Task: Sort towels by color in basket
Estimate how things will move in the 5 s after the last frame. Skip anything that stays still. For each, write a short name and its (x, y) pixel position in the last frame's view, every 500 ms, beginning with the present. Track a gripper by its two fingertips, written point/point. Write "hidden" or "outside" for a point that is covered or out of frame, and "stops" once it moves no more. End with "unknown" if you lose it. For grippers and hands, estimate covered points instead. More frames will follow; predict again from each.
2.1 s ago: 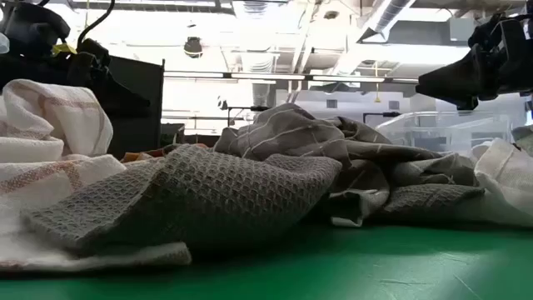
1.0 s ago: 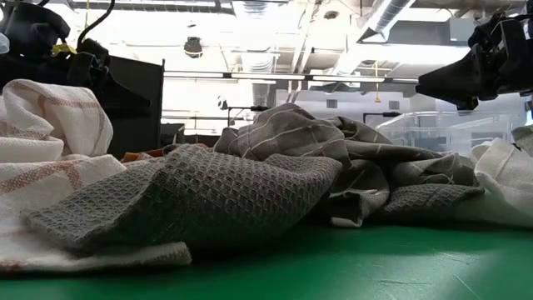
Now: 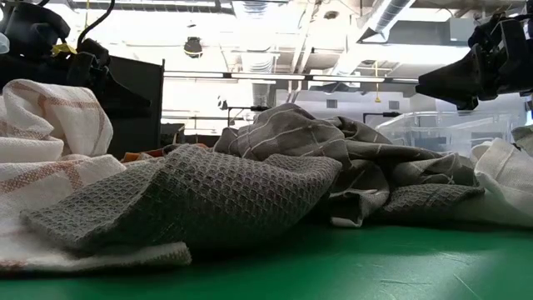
robot's right gripper: (420, 82)/(417, 90) (420, 82)/(417, 90) (420, 82)/(417, 90) (420, 82)/(417, 90) (420, 82)/(417, 90) (420, 82)/(417, 90) (418, 72)/(415, 80) outside/(431, 10) outside (397, 11)/(391, 20) outside

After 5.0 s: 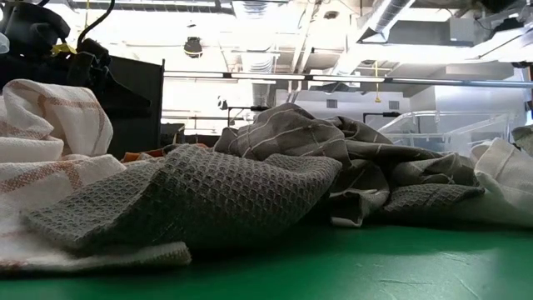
robot's right gripper: outside outside outside (354, 76)/(345, 78) (232, 81)/(228, 81) outside outside outside (275, 38)/(282, 56) (289, 105)/(300, 119) (282, 164)/(293, 170)

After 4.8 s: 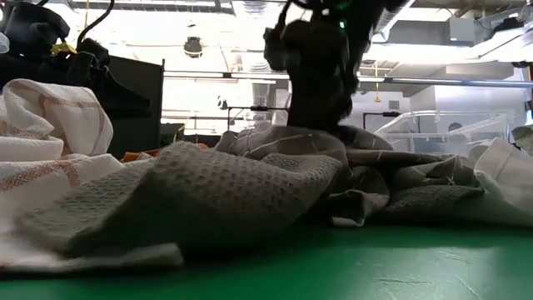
gray checked towel: (336, 168) (329, 171) (304, 159) (291, 124) (313, 105) (348, 101) (378, 102) (385, 120) (393, 139) (396, 149) (396, 150)
gray waffle-weave towel: (224, 200) (213, 199) (199, 197) (193, 197) stops
robot's right gripper: (287, 147)/(298, 155) (274, 168)/(277, 169) (239, 134)/(239, 134) (217, 21)/(217, 21) outside outside outside (399, 57)/(399, 57) (433, 113)/(433, 112) (433, 135)/(439, 132) (408, 103)/(421, 99)

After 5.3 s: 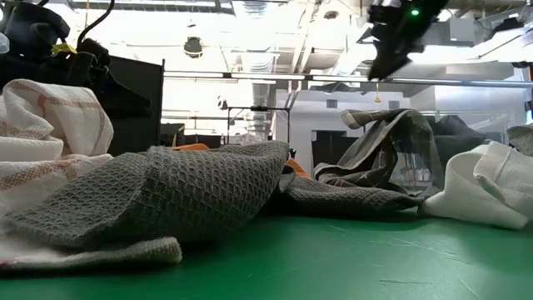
gray checked towel: (396, 150) (396, 150) (398, 152) (397, 145) (394, 130) (405, 131) (420, 137) (435, 143) stops
robot's right gripper: (364, 80)/(373, 80) (331, 144)/(331, 138) (346, 195)/(344, 186) (344, 197)/(344, 197) (349, 101)/(349, 101) (419, 71)/(419, 71) (459, 113)/(459, 112) (457, 138)/(458, 137) (438, 142)/(439, 141) (437, 151)/(438, 151) (429, 163)/(430, 163)

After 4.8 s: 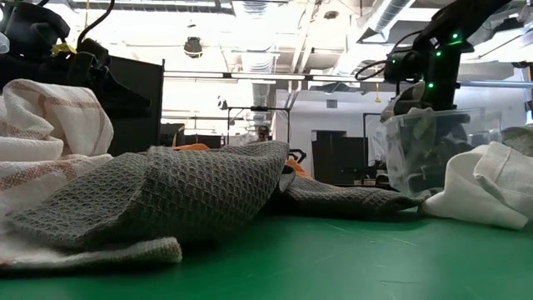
gray checked towel: (432, 145) (435, 148) (433, 147) (428, 148) (428, 148) (429, 149) (431, 149) (433, 149) (433, 151) (435, 153) (437, 155)
robot's right gripper: (429, 160)/(429, 160) (430, 161)/(432, 161) (429, 142)/(437, 143) (414, 92)/(423, 98) (408, 93)/(415, 98) (406, 131)/(414, 131) (415, 150)/(416, 150) (426, 143)/(426, 144) (422, 149)/(422, 149) (447, 180)/(448, 180) (444, 151)/(445, 152)

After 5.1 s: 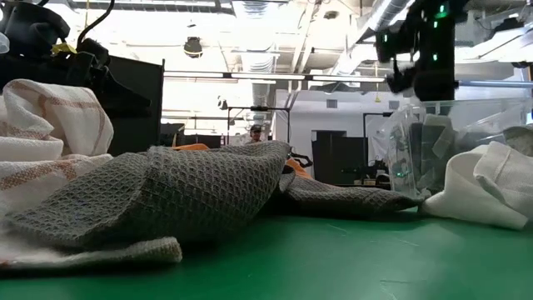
gray waffle-weave towel: (193, 197) (193, 197) (193, 197) (195, 197) (198, 198) (220, 189) (257, 130) (311, 70) (358, 55) (390, 55) (398, 65)
robot's left gripper: (149, 119)/(148, 111) (149, 119)/(148, 111) (149, 119)/(148, 111) (151, 114)/(150, 105) (153, 104)/(153, 92) (153, 101)/(154, 88) (154, 99)/(154, 85) (153, 101)/(154, 87) (153, 104)/(153, 91) (151, 112)/(152, 98) (151, 112)/(152, 98)
robot's right gripper: (434, 133)/(436, 134) (396, 63)/(399, 70) (342, 11)/(334, 28) (275, 93)/(269, 100) (255, 203)/(254, 195) (263, 209)/(263, 209) (288, 35)/(288, 36) outside outside outside outside

